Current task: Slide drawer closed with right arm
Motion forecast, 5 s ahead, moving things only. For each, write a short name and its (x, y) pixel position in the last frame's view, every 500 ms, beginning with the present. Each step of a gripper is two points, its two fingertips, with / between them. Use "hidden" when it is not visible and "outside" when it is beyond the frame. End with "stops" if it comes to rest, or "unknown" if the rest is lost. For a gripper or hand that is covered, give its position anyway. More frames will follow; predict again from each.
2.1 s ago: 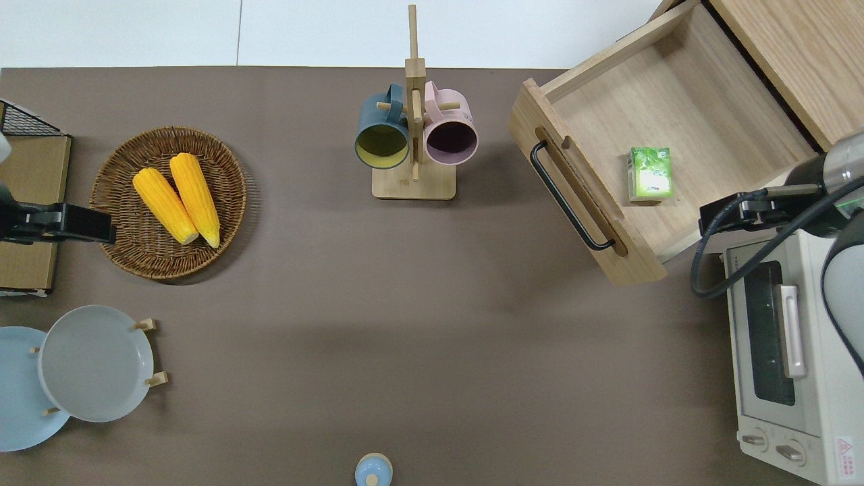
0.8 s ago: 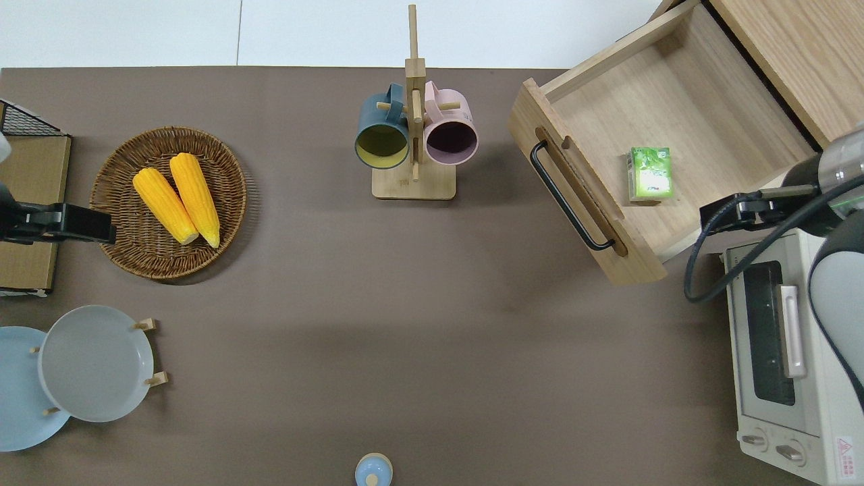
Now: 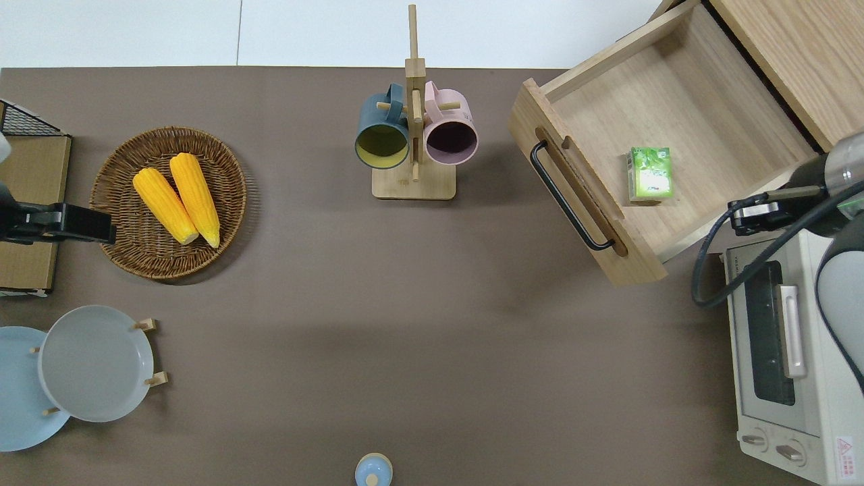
right gripper: (730, 208)/(733, 224) (729, 210)/(732, 227) (724, 212)/(727, 228) (659, 218)/(664, 232) (574, 225)/(581, 238) (546, 212)/(554, 223) (538, 207)/(547, 218) (542, 198)/(550, 209) (564, 187)/(572, 198) (578, 178)/(587, 189) (593, 169)/(602, 180)

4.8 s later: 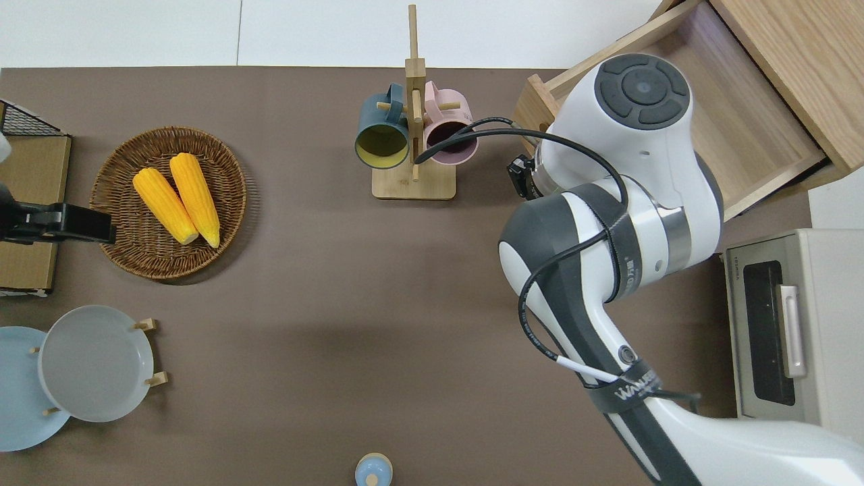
wooden drawer with black handle: (663, 140) (679, 130) (695, 120) (713, 109) (731, 99) (744, 91) (756, 85) (762, 81) stops
right gripper: (585, 174)/(593, 185) (607, 161)/(615, 172) (629, 148)/(637, 159) (654, 134)/(662, 144) (683, 118)/(692, 128) (707, 106)/(715, 117) (728, 97)/(736, 107) (743, 91)/(751, 102) stops

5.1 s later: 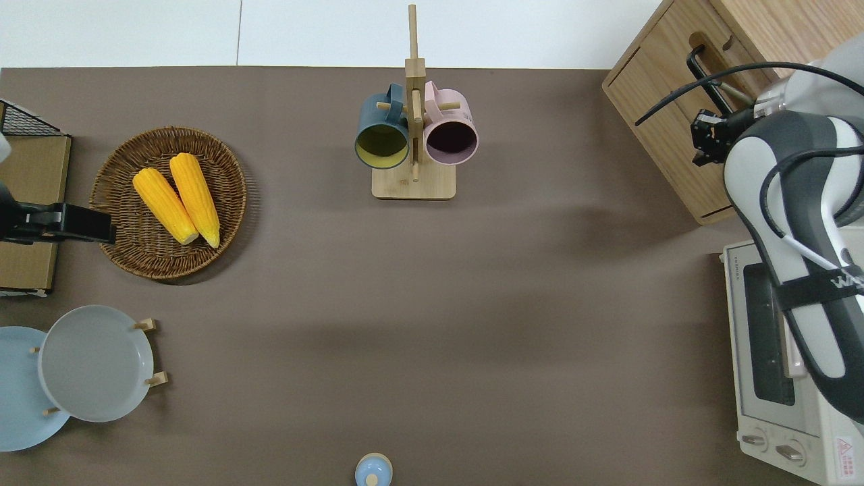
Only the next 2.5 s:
right gripper: (743, 92)/(751, 103) (703, 122)/(711, 133) (705, 155)/(712, 167) (718, 188)/(722, 202) (730, 221)/(733, 237) (711, 224)/(712, 242)

